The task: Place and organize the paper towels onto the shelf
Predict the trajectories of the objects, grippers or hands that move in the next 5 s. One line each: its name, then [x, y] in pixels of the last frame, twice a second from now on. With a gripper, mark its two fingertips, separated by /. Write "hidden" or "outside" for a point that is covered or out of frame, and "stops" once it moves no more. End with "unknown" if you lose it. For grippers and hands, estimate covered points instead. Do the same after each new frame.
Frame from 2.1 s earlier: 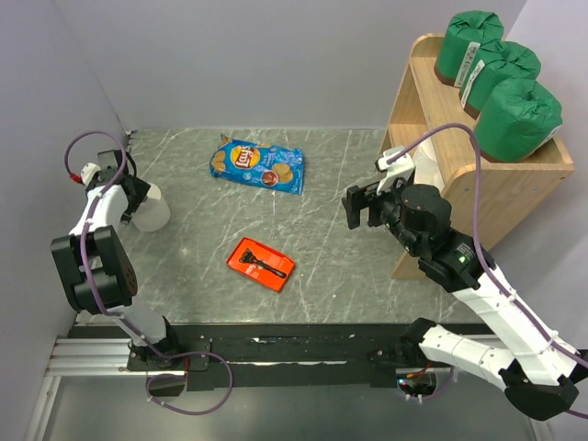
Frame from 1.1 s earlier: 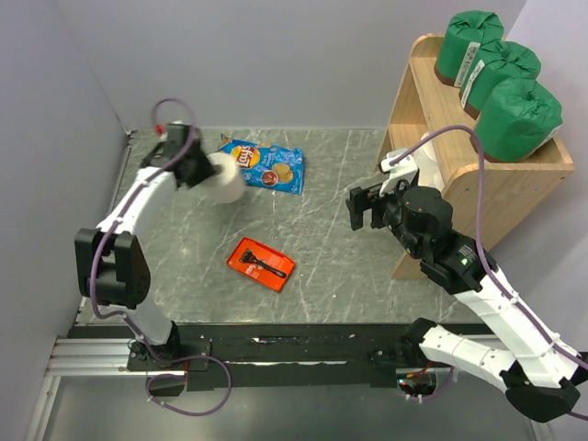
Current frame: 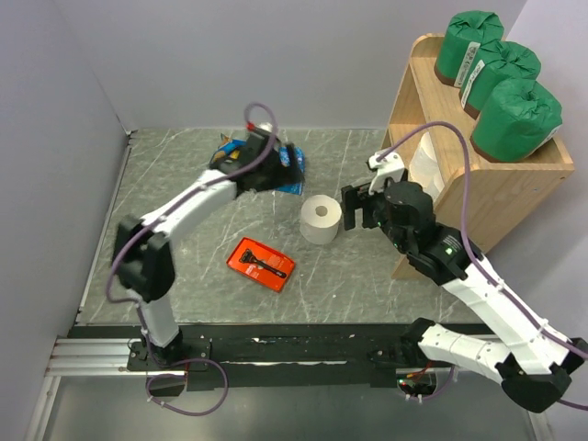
white paper towel roll: [321, 220] [321, 220] [321, 220] [321, 220] [320, 219] [320, 209] [358, 146] [390, 120] [407, 116] [410, 120] [416, 122]
robot's left gripper: [274, 186]/[302, 179] [197, 184]/[230, 178] [189, 195]/[223, 191] [186, 192]/[220, 188] [183, 192]/[217, 187] stops
robot's right gripper: [342, 202]/[376, 192] [313, 206]/[342, 195] [304, 227]/[322, 210] [303, 227]/[319, 211] [305, 223]/[318, 211] [307, 214]/[317, 204] [335, 154]/[345, 144] [378, 125]/[390, 115] [388, 127]/[399, 117] [392, 132]/[403, 122] [397, 129]/[414, 115]

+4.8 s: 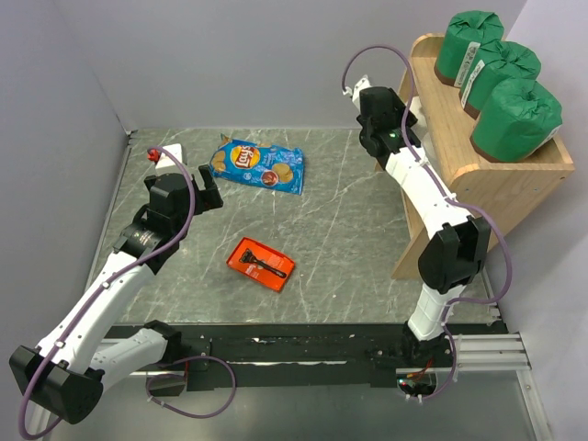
robot's left gripper: [181, 192]/[215, 186] [181, 192]/[215, 186] [181, 192]/[215, 186] [180, 192]/[215, 186] [180, 192]/[215, 186] [181, 192]/[215, 186] [181, 193]/[216, 186] [181, 193]/[216, 186] [191, 185]/[225, 184] [197, 191]/[227, 200] [203, 203]/[231, 212]
robot's right gripper: [396, 130]/[413, 116] [392, 123]/[402, 115] [399, 121]/[405, 116] [382, 119]/[387, 113] [399, 64]/[405, 59] [430, 55]/[437, 50] [439, 58]/[446, 54] [403, 71]/[411, 65] [349, 139]/[389, 121] [330, 216]/[359, 205] [331, 225]/[358, 215]

